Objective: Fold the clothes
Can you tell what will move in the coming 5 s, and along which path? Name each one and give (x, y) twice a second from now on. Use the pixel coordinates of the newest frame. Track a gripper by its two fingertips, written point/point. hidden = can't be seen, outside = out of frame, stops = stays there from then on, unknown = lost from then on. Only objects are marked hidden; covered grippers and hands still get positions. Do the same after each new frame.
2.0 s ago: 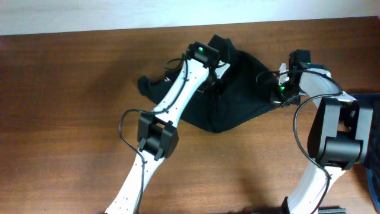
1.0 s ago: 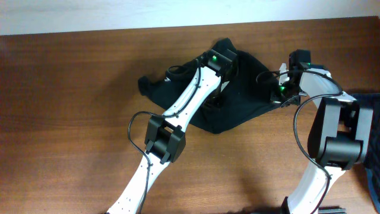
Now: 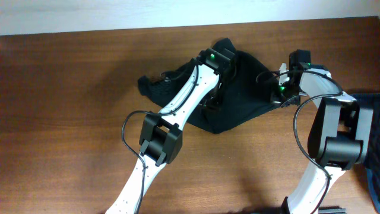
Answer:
black T-shirt: (218, 88) (217, 88) (217, 87) (217, 85) (214, 83) (211, 87) (208, 95) (213, 91) stops
robot's left gripper: (203, 111)/(209, 112) (205, 109)/(214, 109) (197, 112)/(197, 112) (199, 99)/(199, 99) (186, 118)/(186, 118) (163, 109)/(164, 109) (156, 147)/(156, 147) (137, 145)/(142, 144) (149, 123)/(156, 120) (179, 113)/(189, 112) (182, 115)/(194, 114)

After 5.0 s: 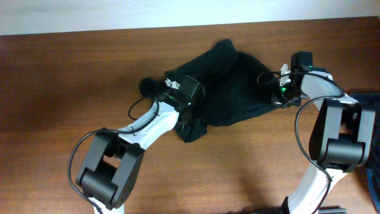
black T-shirt: (213, 91) (211, 93) (208, 95) (206, 97) (206, 97) (206, 97) (206, 97) (206, 98) stops
robot's left gripper: (182, 115)/(194, 114) (172, 126)/(172, 126) (143, 134)/(146, 133) (125, 135)/(146, 131) (180, 111)/(180, 111) (196, 116)/(196, 116) (199, 132)/(199, 132) (188, 149)/(188, 149) (178, 163)/(178, 163) (174, 150)/(179, 151) (161, 140)/(175, 141)

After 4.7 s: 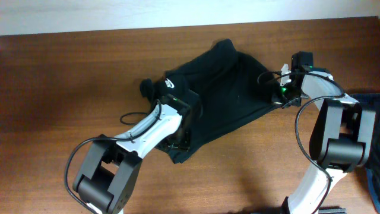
black T-shirt: (206, 100) (206, 101) (205, 101) (205, 102) (205, 103) (207, 103) (209, 103) (209, 103) (209, 103) (209, 103) (212, 105)
robot's left gripper: (165, 147)/(179, 149) (164, 138)/(177, 139) (171, 149)/(171, 149) (162, 161)/(162, 161) (154, 173)/(157, 173) (153, 160)/(158, 160) (164, 141)/(169, 141) (165, 145)/(171, 145) stops
robot's right gripper: (274, 103)/(274, 103) (274, 103)/(274, 103) (273, 103)/(274, 103) (273, 103)/(274, 103) (272, 103)/(274, 103) (271, 98)/(289, 102) (274, 94)/(295, 98) (281, 92)/(300, 97) (281, 94)/(299, 100) (288, 102)/(289, 102) (287, 121)/(287, 121)

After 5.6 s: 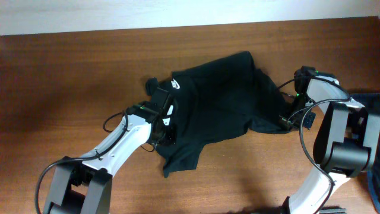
black T-shirt: (214, 108) (216, 110) (217, 113) (216, 114) stops
robot's left gripper: (164, 140)/(170, 140) (161, 151)/(168, 151) (154, 153)/(156, 153) (135, 156)/(139, 155) (144, 149)/(147, 148) (152, 126)/(157, 125) (153, 116)/(166, 116) (145, 122)/(153, 123) (133, 122)/(143, 123) (143, 116)/(159, 118) (155, 111)/(169, 114)
robot's right gripper: (289, 131)/(289, 132) (289, 136)/(289, 136) (290, 144)/(290, 144) (290, 151)/(290, 151) stops

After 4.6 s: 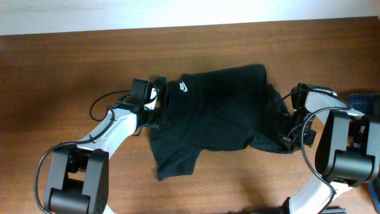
black T-shirt: (216, 117) (216, 117) (215, 117) (213, 118) (210, 121) stops
robot's left gripper: (144, 116)/(160, 118) (155, 111)/(168, 114) (159, 118)/(162, 119) (143, 125)/(144, 125) (134, 127)/(136, 127) (121, 120)/(144, 124) (129, 73)/(153, 77) (143, 80)/(161, 83) (144, 78)/(162, 80) (147, 80)/(160, 82) (148, 83)/(156, 85)
robot's right gripper: (289, 153)/(291, 154) (289, 153)/(291, 154) (289, 153)/(291, 154) (289, 153)/(291, 154) (289, 153)/(291, 154) (286, 148)/(309, 155) (281, 84)/(309, 92) (264, 83)/(270, 84) (258, 95)/(264, 95) (256, 97)/(261, 98) (255, 96)/(260, 97)

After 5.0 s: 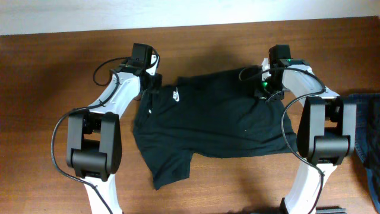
robot's left gripper: (148, 83)/(156, 85) (147, 85)/(155, 86) (150, 83)/(150, 83) (161, 88)/(161, 88) (182, 105)/(182, 105) (181, 113)/(191, 119) (163, 90)/(178, 94) (165, 86)/(175, 85) (168, 90)/(177, 89) (169, 85)/(169, 85) (150, 67)/(152, 67)

